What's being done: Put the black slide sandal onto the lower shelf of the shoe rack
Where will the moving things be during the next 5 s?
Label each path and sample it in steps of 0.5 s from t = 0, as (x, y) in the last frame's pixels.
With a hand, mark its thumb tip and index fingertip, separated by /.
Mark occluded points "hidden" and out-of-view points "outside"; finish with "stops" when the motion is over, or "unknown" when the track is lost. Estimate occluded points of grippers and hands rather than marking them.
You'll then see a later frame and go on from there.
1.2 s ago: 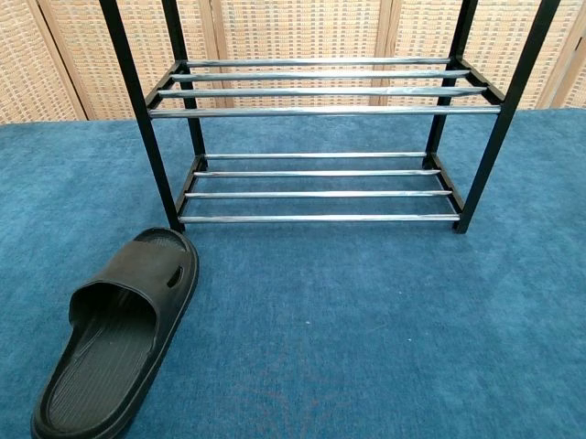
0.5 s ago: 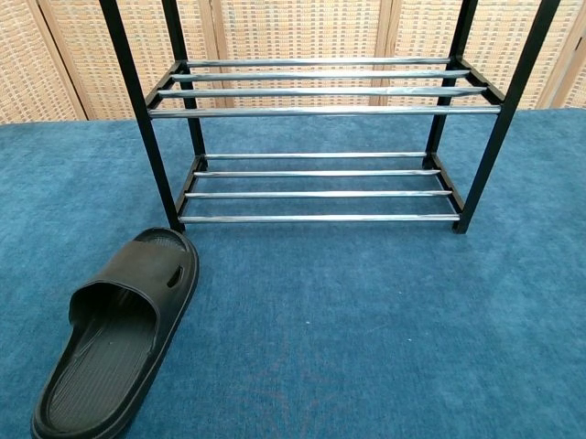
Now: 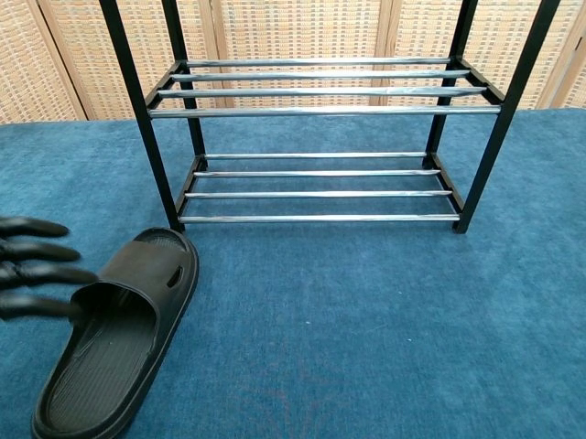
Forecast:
black slide sandal: (117, 334) (117, 334) (117, 334) (111, 335) (124, 325) (172, 268) (214, 213) (226, 192) (226, 188) stops
silver and black robot hand: (0, 357)/(82, 312) (17, 384)/(138, 368) (41, 390)/(169, 386) (46, 396)/(153, 393) (54, 396)/(142, 402) (110, 326)/(190, 337) (164, 263)/(243, 270) (184, 241)/(261, 242) (183, 235)/(263, 230) (180, 228)/(266, 220) (165, 233)/(252, 227)

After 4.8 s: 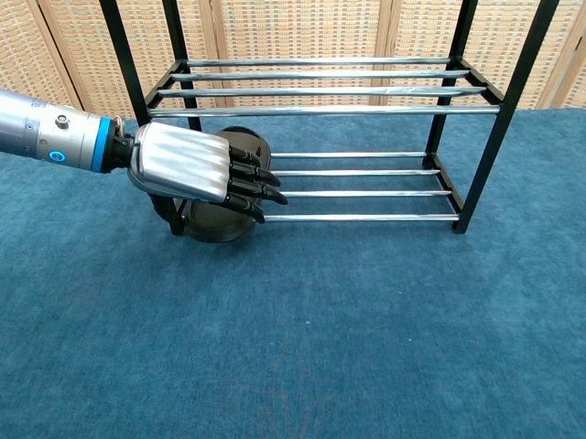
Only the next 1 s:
silver and black robot hand: (178, 224)/(264, 220) (146, 247)/(234, 238) (10, 274)/(93, 168)

